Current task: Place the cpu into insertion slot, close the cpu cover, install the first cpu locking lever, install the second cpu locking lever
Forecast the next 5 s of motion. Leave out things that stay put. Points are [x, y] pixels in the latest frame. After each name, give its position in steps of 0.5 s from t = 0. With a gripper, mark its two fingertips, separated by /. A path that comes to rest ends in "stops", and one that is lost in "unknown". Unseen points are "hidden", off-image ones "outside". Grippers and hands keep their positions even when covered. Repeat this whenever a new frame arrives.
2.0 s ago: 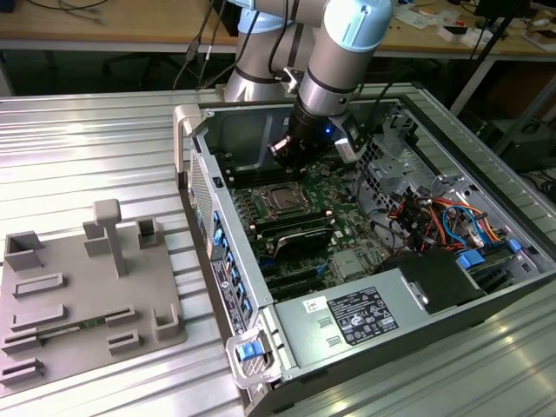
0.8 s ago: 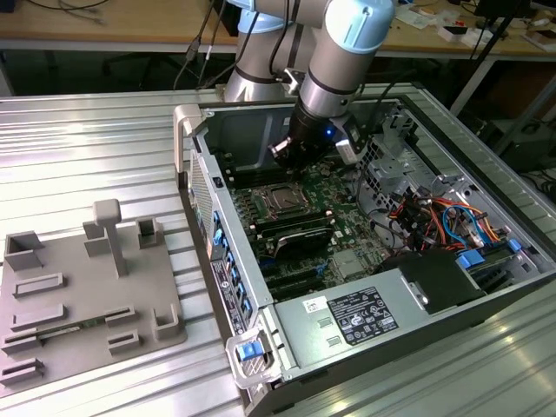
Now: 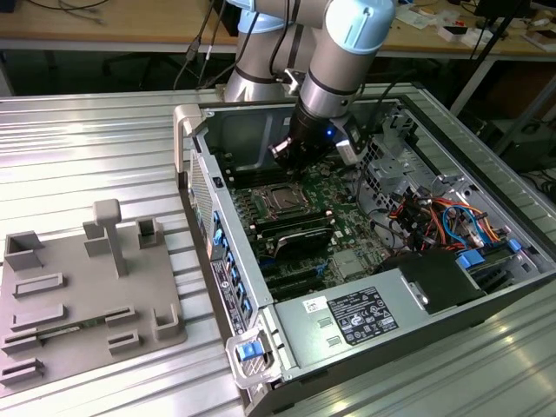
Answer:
gripper: [291, 178]/[291, 178] [295, 180]/[295, 180] [301, 181]/[300, 181] [301, 183]/[301, 183] [302, 182]/[302, 182] [304, 183]/[303, 183] [306, 188]/[306, 188] [308, 190]/[307, 190] [309, 190]/[309, 190] [311, 192]/[310, 192] [312, 195]/[312, 195]

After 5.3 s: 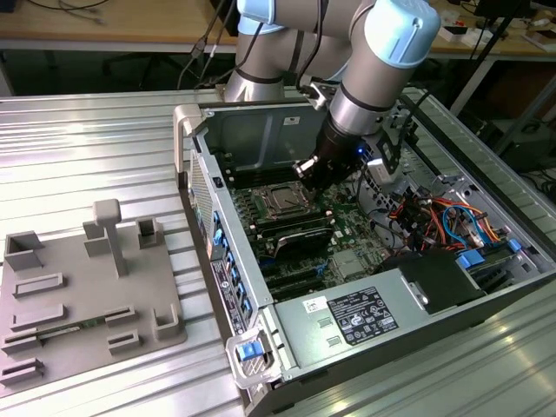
gripper: [314, 197]/[313, 197] [312, 198]/[312, 198] [311, 200]/[310, 200] [311, 201]/[311, 201] [308, 202]/[308, 202] [308, 202]/[308, 202] [308, 202]/[308, 202] [308, 202]/[307, 202] [305, 203]/[304, 203] [302, 203]/[302, 203] [300, 203]/[300, 203]

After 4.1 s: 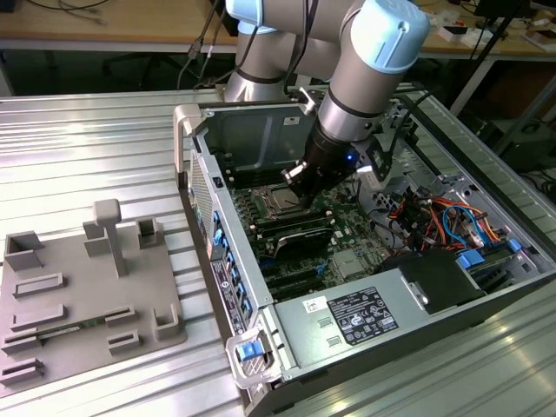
gripper: [304, 203]/[304, 203] [302, 203]/[302, 203] [299, 203]/[299, 204] [298, 204]/[298, 204] [298, 204]/[297, 204] [299, 201]/[298, 202] [300, 201]/[299, 201] [301, 204]/[301, 204] [299, 204]/[299, 204] [296, 205]/[296, 205] [291, 206]/[291, 206]

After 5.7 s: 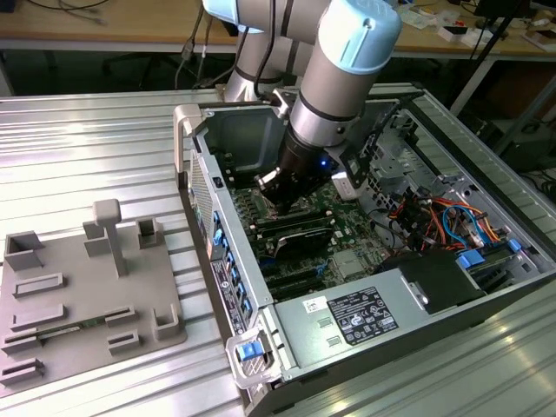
gripper: [282, 210]/[281, 210] [279, 212]/[279, 212] [278, 212]/[278, 212] [277, 212]/[277, 212] [276, 215]/[276, 215] stops

